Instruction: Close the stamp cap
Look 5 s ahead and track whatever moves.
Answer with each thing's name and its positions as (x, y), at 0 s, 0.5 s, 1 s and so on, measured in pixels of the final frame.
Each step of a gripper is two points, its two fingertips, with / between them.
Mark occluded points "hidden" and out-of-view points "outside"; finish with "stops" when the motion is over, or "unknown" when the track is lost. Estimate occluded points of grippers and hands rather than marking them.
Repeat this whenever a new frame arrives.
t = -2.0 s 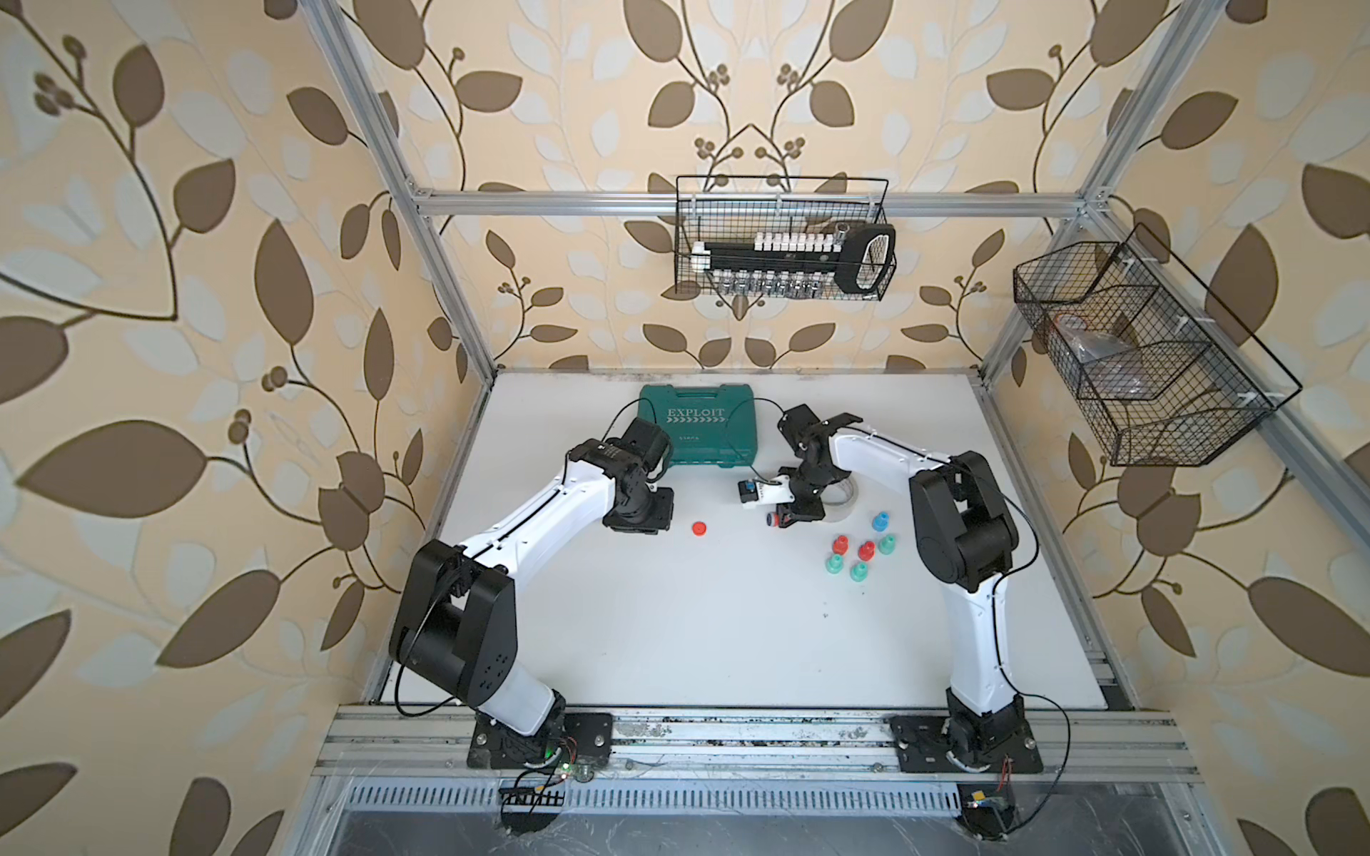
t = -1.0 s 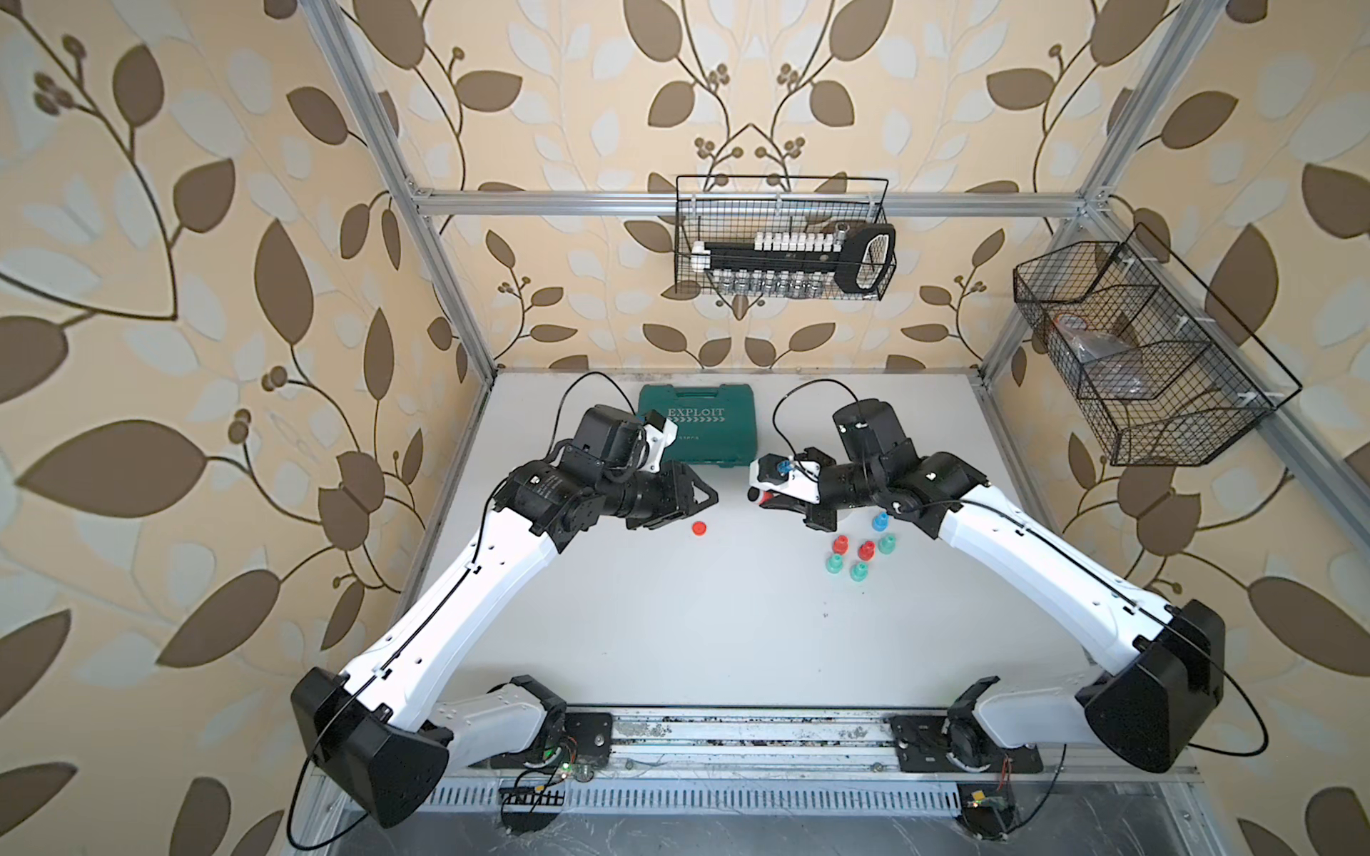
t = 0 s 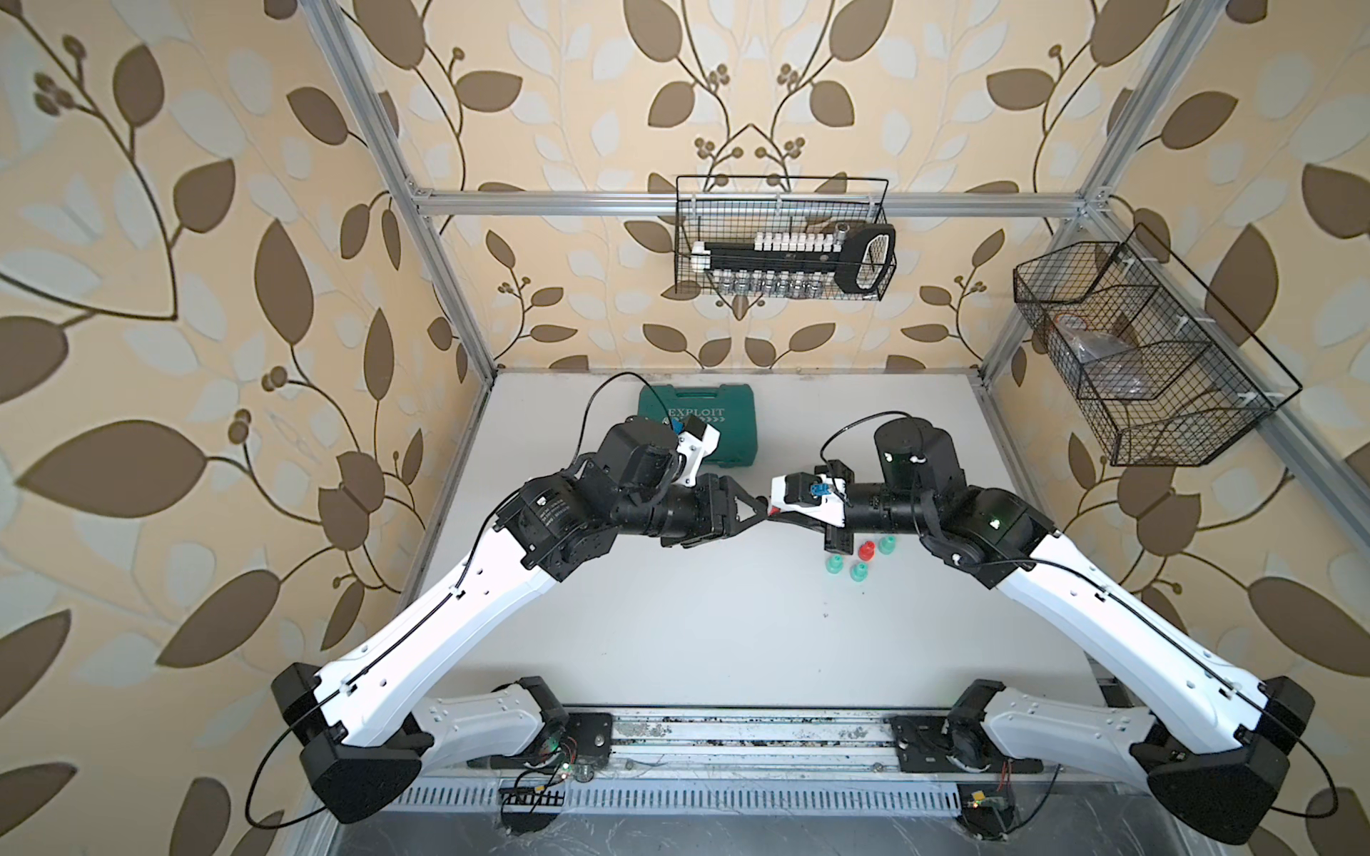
red stamp: (775, 511) (773, 514) (773, 514) (780, 505) (795, 486) (799, 478) (801, 480) (803, 481) (803, 480) (803, 481) (792, 475)
robot's left gripper: (740, 520)/(765, 513) (748, 513)/(772, 505) (758, 510)/(771, 505) (763, 505)/(776, 500) (784, 471)/(793, 467) (787, 470)/(792, 467) (788, 470)/(793, 467) (791, 471)/(795, 468) (792, 470)/(796, 467) (792, 472)/(795, 469) (761, 465)/(777, 461)
robot's right gripper: (767, 511)/(768, 505) (764, 517)/(765, 510) (766, 517)/(766, 511) (769, 521)/(772, 495) (804, 512)/(811, 474) (805, 500)/(808, 462) (797, 494)/(798, 468) (797, 487)/(797, 469) (797, 485)/(798, 469) (797, 483)/(797, 474) (788, 478)/(789, 469)

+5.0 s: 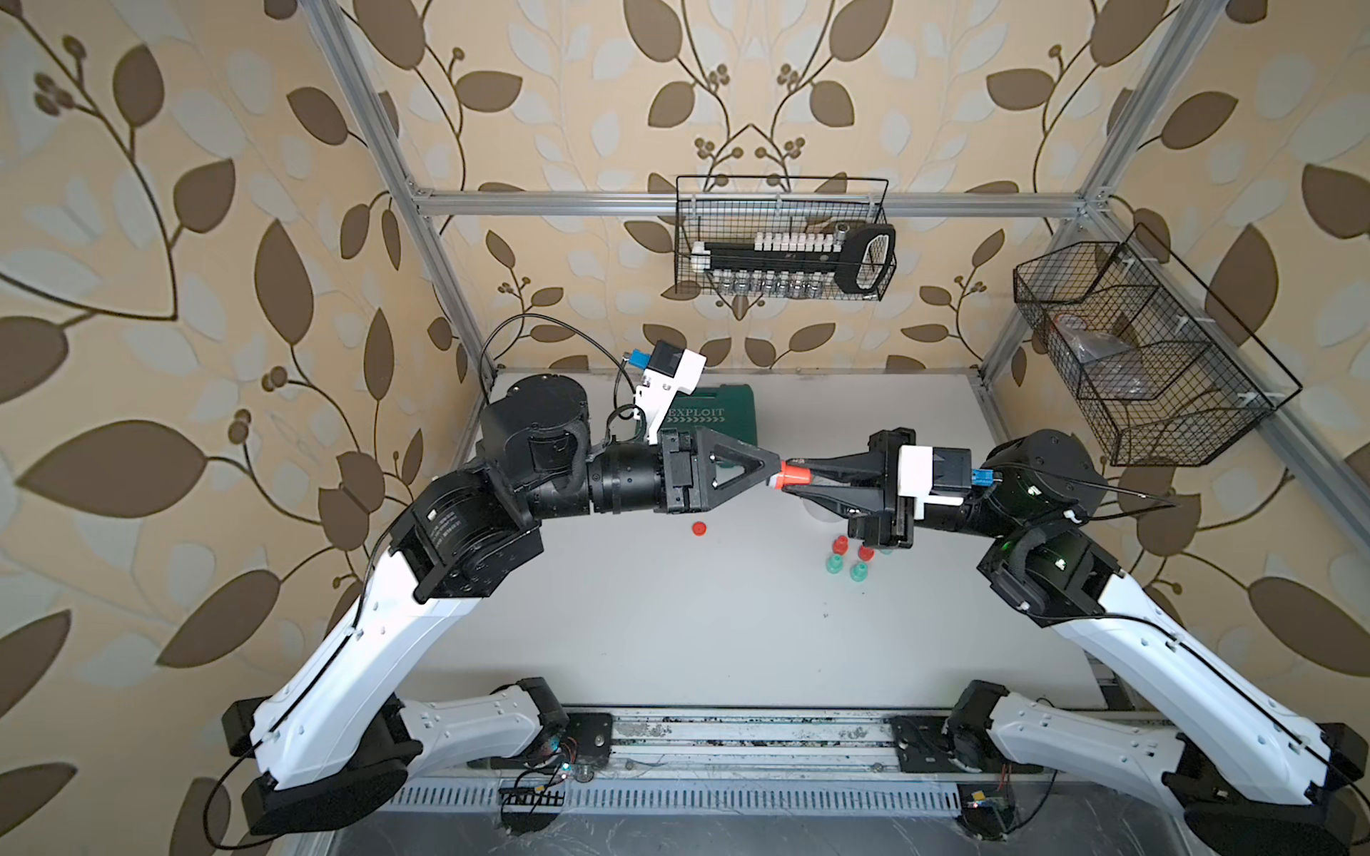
red stamp: (792, 475) (809, 441) (824, 449) (830, 452) (836, 450) (839, 449) (839, 452) (838, 455) (839, 460) hidden hidden
small red stamp cap: (698, 529) (698, 529) (698, 529) (698, 529) (698, 529) (698, 529) (722, 574) (747, 618) stops
robot's left gripper: (761, 465)/(777, 461) (687, 483)/(711, 482) (686, 515)/(687, 515) (701, 524)/(702, 524) (705, 521)/(706, 521) (701, 530)/(702, 530) (720, 565)/(721, 565) (752, 614)/(753, 614) (738, 566)/(739, 566) (639, 520)/(640, 519) (621, 518)/(623, 517)
robot's right gripper: (788, 478)/(789, 469) (808, 445)/(812, 439) (823, 453)/(828, 449) (832, 456)/(837, 452) (837, 453)/(842, 449) (838, 453)/(843, 449) (841, 454)/(845, 451) (839, 457)/(844, 454) (833, 470)/(837, 468) (773, 552)/(777, 550) (744, 582)/(748, 579)

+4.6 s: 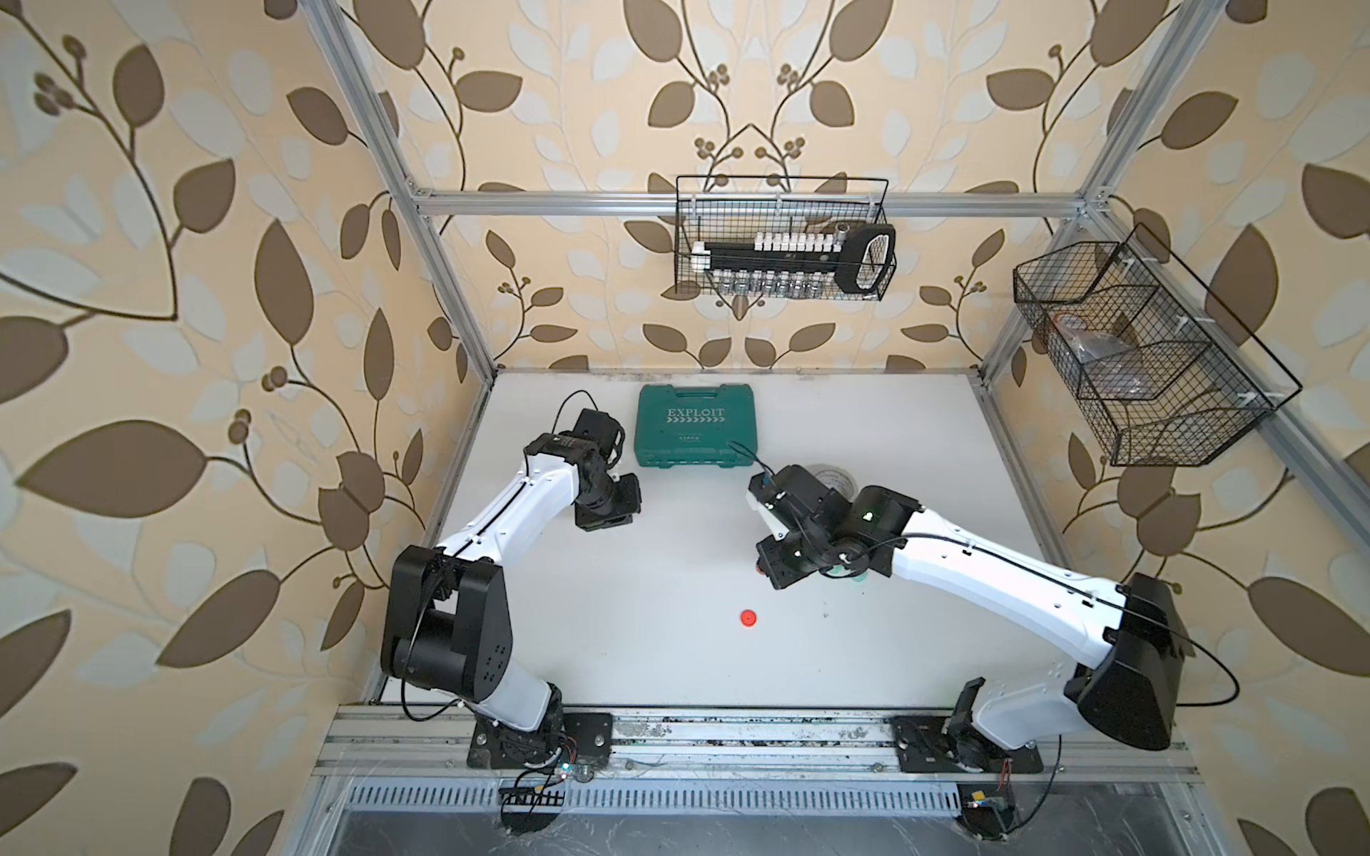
robot's right gripper: (765, 563)/(769, 562) (740, 585)/(744, 582) (749, 600)/(753, 598) (746, 610)/(750, 607) stops

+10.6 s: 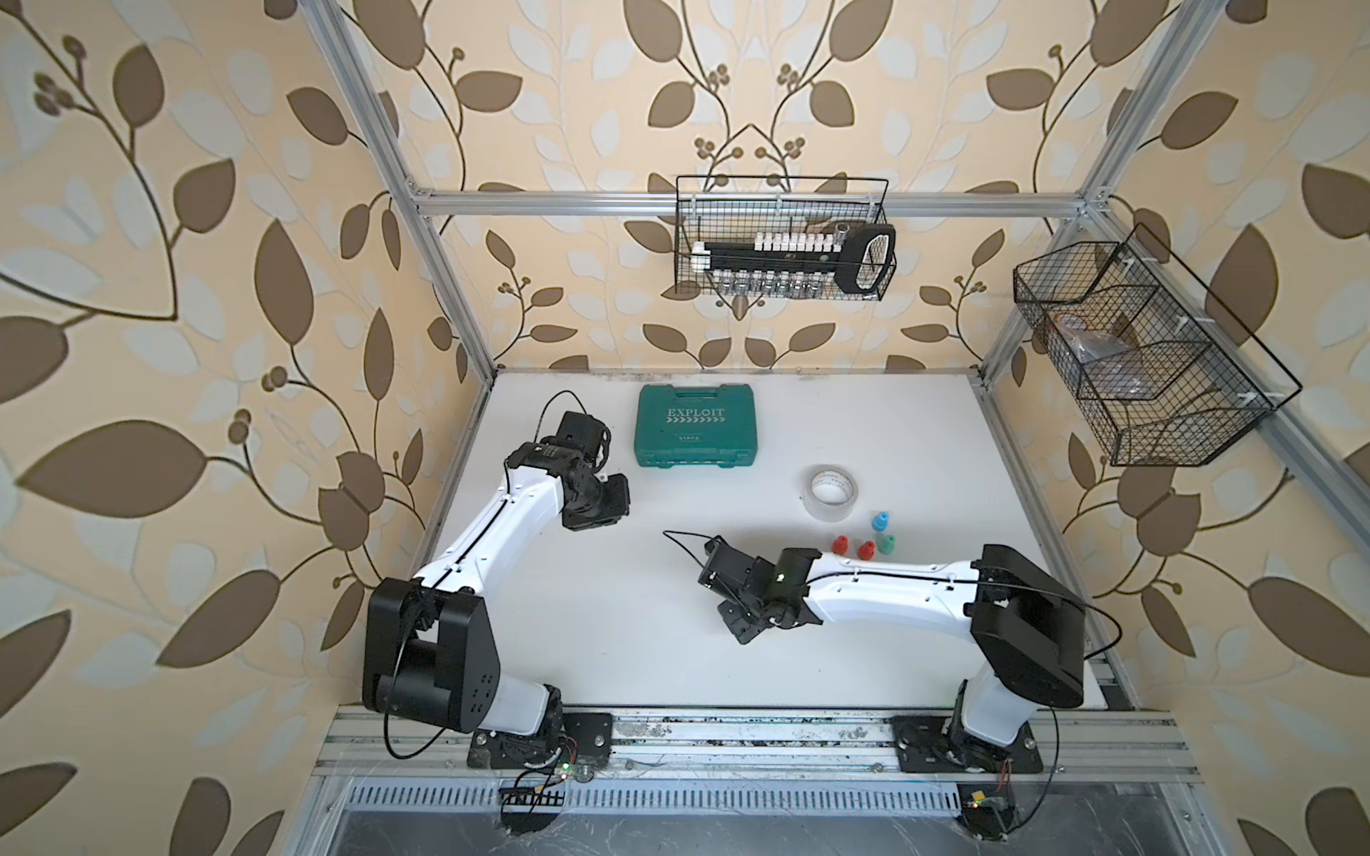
robot's left gripper: (619, 516)/(620, 516) (620, 519)/(620, 519) (620, 519)/(620, 519) (620, 519)/(620, 519) (620, 519)/(620, 519) (620, 519)/(620, 519) (620, 521)/(621, 520) (620, 522)/(621, 522) (620, 522)/(621, 522) (620, 522)/(621, 522) (595, 515)/(645, 501)
robot's right gripper: (741, 611)/(745, 608) (741, 611)/(745, 608) (743, 609)/(746, 606) (745, 610)/(748, 608) (746, 613)/(749, 610) (757, 602)/(761, 600) (746, 587)/(750, 585) (765, 569)/(769, 568) (805, 550)/(809, 550) (802, 543)/(816, 540) (870, 473)/(923, 477)

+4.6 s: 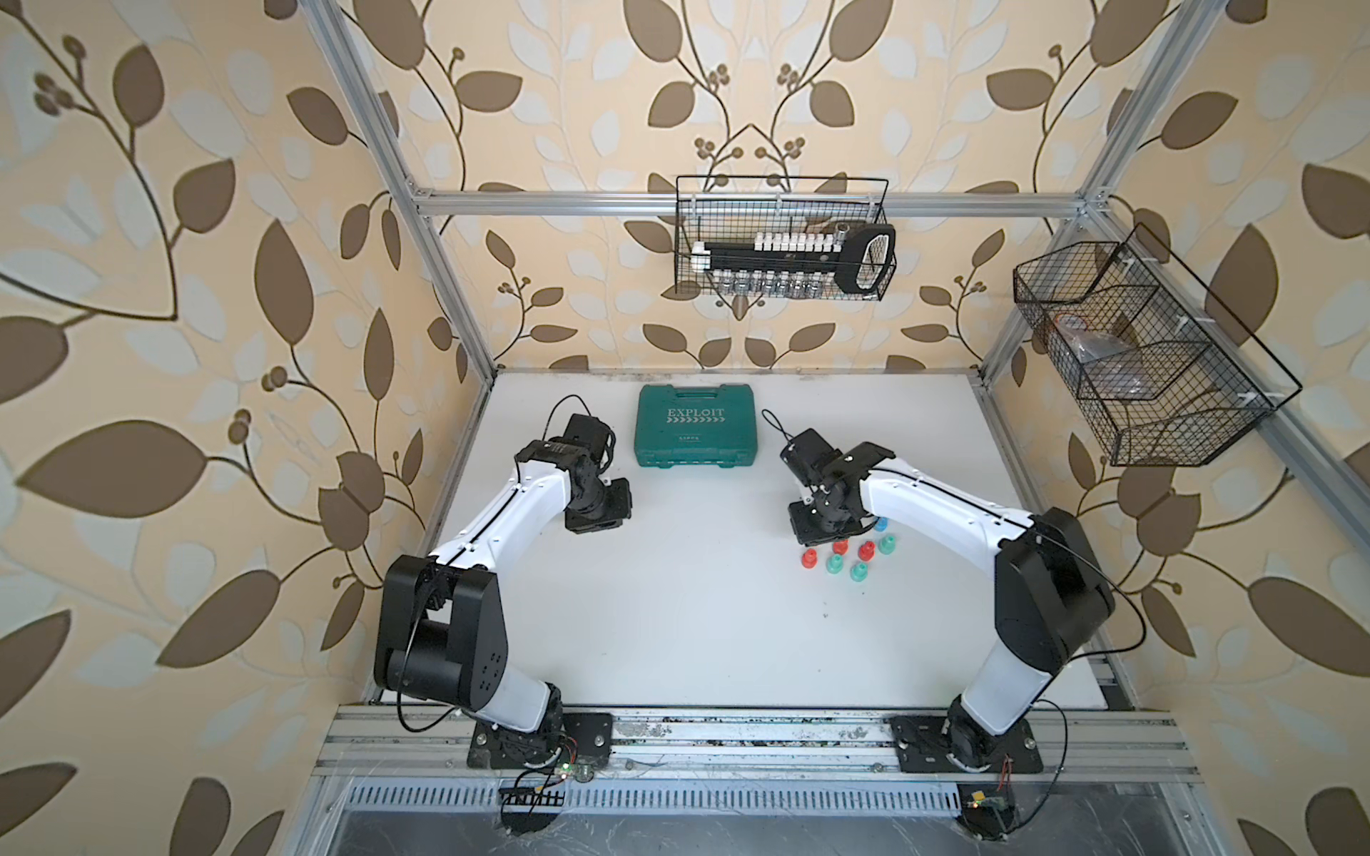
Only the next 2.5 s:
robot's left gripper: (619, 522)/(622, 522) (590, 510)/(641, 494) (536, 509)/(588, 489) (524, 507)/(576, 495) (549, 513)/(600, 508) (553, 502)/(604, 499)
robot's right gripper: (806, 537)/(821, 534) (891, 470)/(946, 478) (916, 489)/(969, 501) (911, 483)/(963, 494) (893, 491)/(943, 495) (889, 489)/(941, 492)

